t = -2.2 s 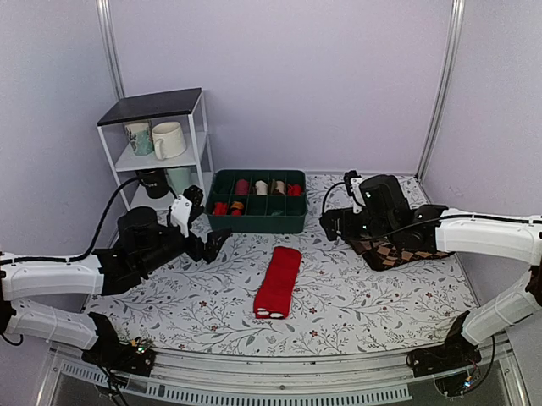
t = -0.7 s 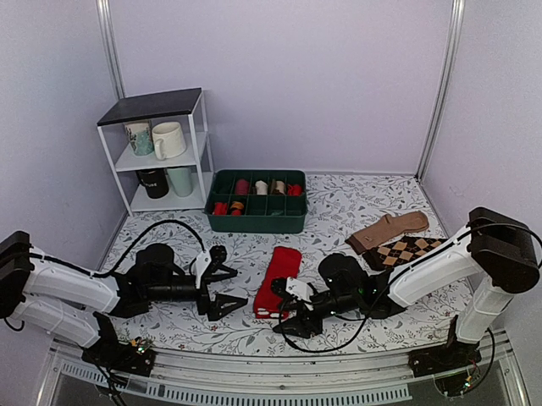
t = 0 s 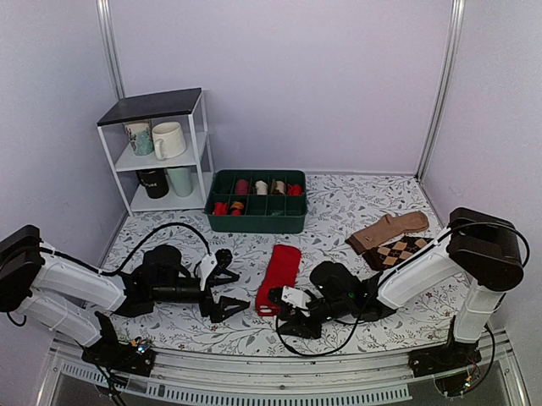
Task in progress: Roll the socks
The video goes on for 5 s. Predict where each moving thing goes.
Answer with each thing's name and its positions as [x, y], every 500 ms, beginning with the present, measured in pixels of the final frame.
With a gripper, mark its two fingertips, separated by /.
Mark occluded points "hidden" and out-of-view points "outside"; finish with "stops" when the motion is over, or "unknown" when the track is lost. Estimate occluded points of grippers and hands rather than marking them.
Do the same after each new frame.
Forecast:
red sock pair: [279, 280] [279, 278] [279, 279] [279, 280] [279, 279] [281, 283] [284, 286] [284, 287] [284, 288] [281, 290] [278, 291]
robot's left gripper: [239, 278]/[249, 305] [239, 279]/[249, 305] [238, 280]/[248, 306] [238, 281]/[248, 307] [242, 282]/[249, 308] [253, 297]/[254, 322] [266, 302]/[267, 321] [268, 308]/[269, 315] [270, 312]/[270, 313] [266, 317]/[266, 317] [266, 318]/[266, 319]
robot's right gripper: [277, 332]/[279, 320] [277, 322]/[280, 307] [279, 325]/[282, 304] [280, 315]/[280, 312] [276, 309]/[277, 308] [280, 315]/[282, 314] [281, 319]/[282, 319] [282, 320]/[283, 320] [281, 318]/[284, 318] [290, 325]/[293, 315] [275, 329]/[277, 314]

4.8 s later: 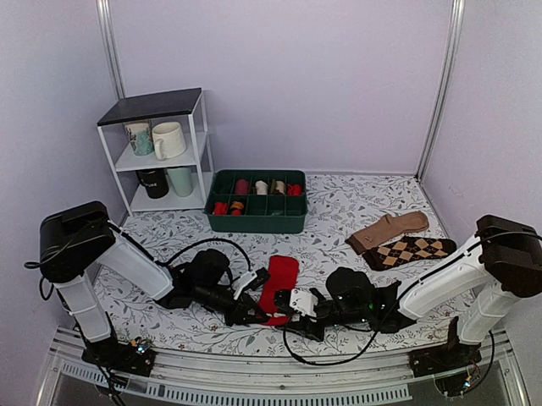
red sock pair: [278, 291] [278, 291] [278, 291] [279, 290] [278, 293] [279, 295] [276, 297] [274, 299] [273, 304] stops
robot's left gripper: [266, 318]/[266, 318] [266, 318]/[266, 319] [262, 314]/[264, 320] [252, 303]/[254, 320] [259, 312]/[260, 330] [264, 315]/[265, 329] [265, 322]/[266, 324] [266, 328]/[266, 330] [263, 333]/[264, 334] stops
robot's right gripper: [276, 326]/[278, 311] [276, 332]/[278, 317] [274, 321]/[275, 319] [276, 321]/[276, 319] [276, 324]/[277, 323] [278, 327]/[279, 326] [278, 327]/[279, 327] [291, 321]/[297, 315] [291, 335]/[293, 318] [281, 348]/[281, 331] [277, 337]/[278, 330]

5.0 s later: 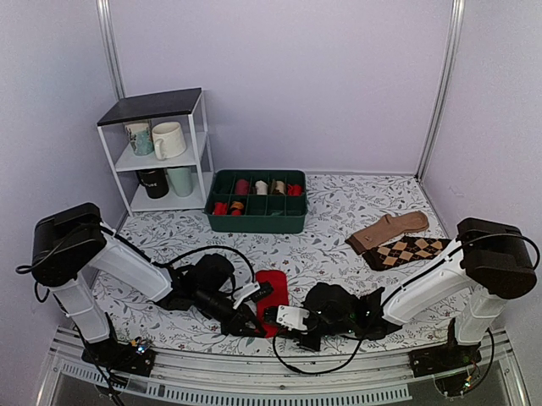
robot's left gripper: [263, 332]/[264, 333] [251, 304]/[252, 312] [252, 321]/[253, 330] [259, 326]/[259, 333] [262, 325]/[263, 341] [258, 318]/[261, 340] [255, 320]/[257, 344] [261, 326]/[263, 341] [267, 335]/[267, 335] [265, 334]/[265, 335] [261, 335]/[261, 335]
robot's right gripper: [278, 336]/[278, 330] [279, 334]/[279, 333] [275, 332]/[276, 331] [276, 333]/[277, 332] [277, 333]/[278, 332] [278, 334]/[279, 333] [279, 335]/[279, 334] [280, 338]/[281, 337] [282, 340]/[283, 340] [291, 325]/[294, 319] [284, 339]/[285, 325]

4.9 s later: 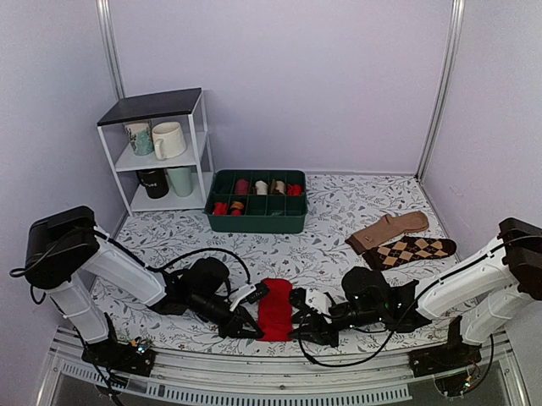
robot's left gripper: [261, 335]/[261, 335] [261, 336]/[261, 337] [262, 334]/[263, 338] [255, 321]/[256, 329] [258, 331]/[259, 341] [259, 321]/[262, 339] [258, 325]/[260, 343] [262, 328]/[264, 344] [268, 335]/[269, 337] stops
robot's right gripper: [287, 336]/[289, 323] [281, 343]/[282, 330] [280, 341]/[281, 337] [284, 338]/[285, 335] [279, 338]/[280, 336] [279, 339]/[280, 337] [279, 340]/[280, 338] [279, 340]/[280, 338] [282, 343]/[283, 340] [297, 330]/[301, 319] [288, 349]/[290, 334]

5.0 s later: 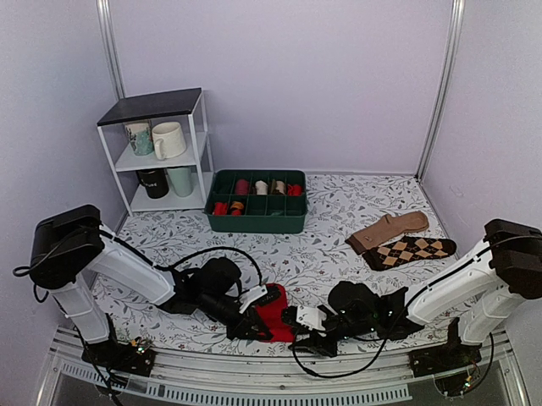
red sock pair: [273, 314] [273, 314] [271, 314] [267, 316] [262, 320] [261, 322] [259, 322] [256, 322] [251, 323] stops
robot's left gripper: [269, 336]/[269, 337] [268, 336]/[269, 337] [267, 337]/[267, 339] [246, 322]/[249, 331] [251, 324]/[253, 336] [255, 333]/[256, 348] [258, 337]/[259, 351] [260, 343]/[260, 344] [247, 341]/[247, 343] stops
robot's right gripper: [289, 349]/[290, 334] [284, 346]/[286, 331] [276, 342]/[277, 335] [274, 343]/[275, 339] [270, 345]/[271, 343] [271, 345]/[272, 344] [273, 346]/[274, 344] [272, 348]/[275, 344] [275, 314]/[284, 300] [250, 301]/[258, 289] [245, 313]/[252, 301]

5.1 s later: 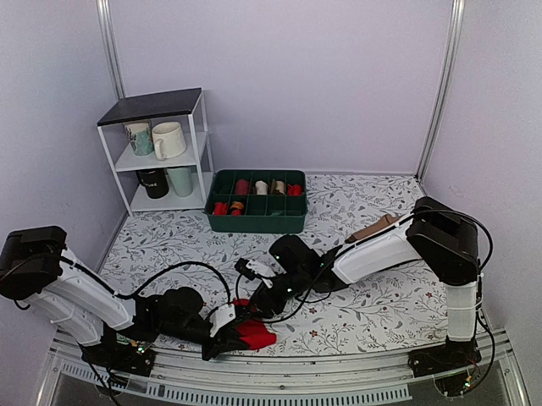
red sock pair: [250, 326] [252, 320] [267, 306] [272, 307] [268, 309] [266, 314] stops
robot's left gripper: [248, 343]/[248, 345] [249, 340]/[249, 341] [259, 324]/[259, 325] [265, 328]/[265, 329] [258, 330]/[258, 331] [257, 334]/[258, 335] stops
robot's right gripper: [243, 313]/[251, 302] [256, 299]/[257, 299] [279, 286]/[279, 285] [280, 286]/[281, 286] [279, 288]/[279, 287] [276, 293]/[285, 286] [280, 319]/[281, 303] [272, 338]/[270, 322] [268, 337]/[267, 323] [276, 339]/[276, 323] [275, 339]/[275, 322]

